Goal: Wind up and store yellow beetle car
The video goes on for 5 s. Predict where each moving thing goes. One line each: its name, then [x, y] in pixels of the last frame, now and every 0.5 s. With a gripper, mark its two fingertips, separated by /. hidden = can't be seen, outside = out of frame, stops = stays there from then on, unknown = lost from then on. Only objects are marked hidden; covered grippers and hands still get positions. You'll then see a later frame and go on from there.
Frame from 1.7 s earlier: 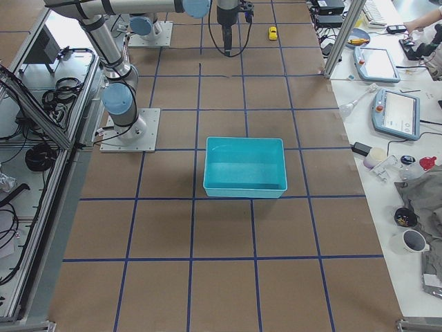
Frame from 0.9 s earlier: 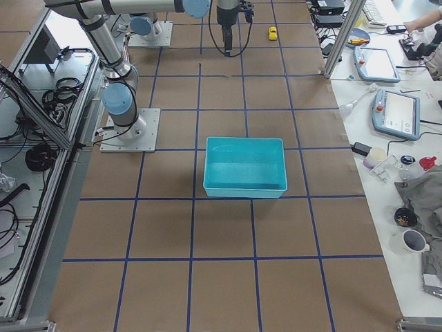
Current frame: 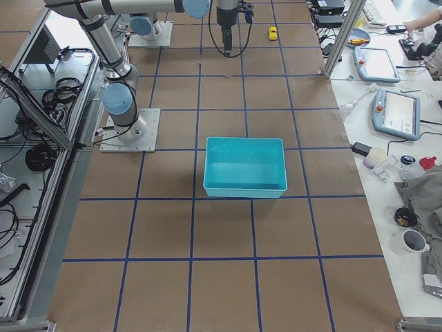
robot's left gripper: outside outside outside [262, 3]/[251, 9] [279, 16]/[265, 19] [285, 25]/[272, 27] [281, 31]/[267, 30] [279, 32]/[266, 31] [277, 33]/[269, 33] stops

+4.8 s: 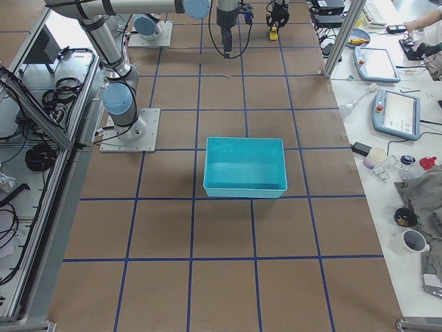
yellow beetle toy car: [274, 33] [273, 32] [272, 31] [272, 30] [271, 28] [270, 26] [269, 23] [269, 22] [269, 21] [269, 20] [271, 49]
robot's left gripper: [277, 34]/[271, 33] [276, 34]/[271, 33] [276, 33]/[270, 32] [275, 30]/[269, 29] [274, 28]/[268, 28] [273, 26]/[267, 26] [272, 24]/[267, 24] [272, 23]/[266, 23] [271, 21]/[266, 21] [272, 21]/[265, 20] [275, 19]/[263, 18]

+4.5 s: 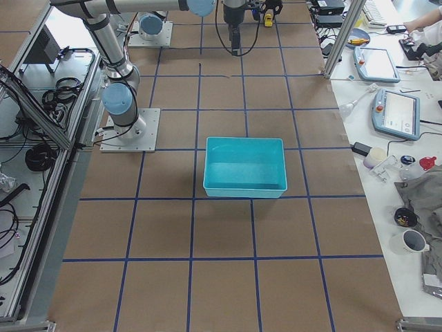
yellow beetle toy car: [269, 20] [271, 52] [274, 83] [277, 115] [280, 134] [283, 150] stops
robot's left gripper: [272, 21]/[264, 20] [275, 19]/[263, 18] [275, 19]/[263, 18] [275, 19]/[263, 18] [275, 19]/[263, 18] [276, 18]/[263, 18] [277, 11]/[264, 13] [273, 0]/[262, 5] outside/[253, 2] outside outside
robot's right gripper: [232, 42]/[234, 55] [229, 44]/[231, 58] [228, 48]/[230, 61] [228, 49]/[230, 62] [228, 49]/[230, 63] [228, 51]/[230, 64] [237, 64]/[240, 78] [251, 78]/[260, 91] [259, 95]/[275, 103] [263, 114]/[282, 119] [268, 125]/[287, 128]

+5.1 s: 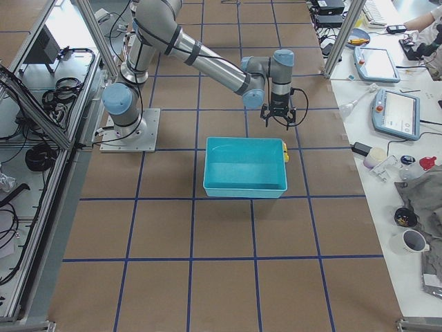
yellow beetle toy car: [283, 152] [283, 152] [283, 152] [283, 152] [283, 152] [282, 152] [282, 147] [283, 140] [284, 132] [265, 151] [250, 163]
robot's right gripper: [268, 127]/[287, 130] [268, 138]/[287, 142] [268, 141]/[287, 144] [270, 143]/[289, 146] [270, 143]/[288, 147] [272, 145]/[286, 148] [277, 142]/[287, 144] [291, 131]/[302, 131] [282, 121]/[293, 122] [257, 144]/[268, 148] [245, 155]/[255, 160]

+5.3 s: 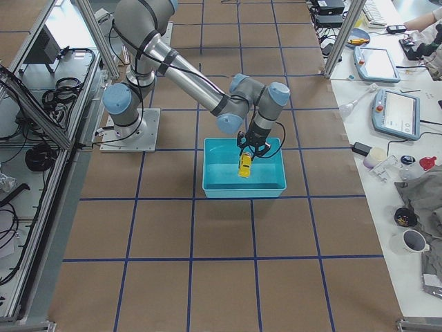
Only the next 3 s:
robot's right gripper: [241, 156]/[251, 160] [239, 156]/[249, 161] [239, 148]/[257, 156] [238, 122]/[256, 133] [234, 89]/[239, 107] [235, 62]/[233, 78] [232, 47]/[229, 61]

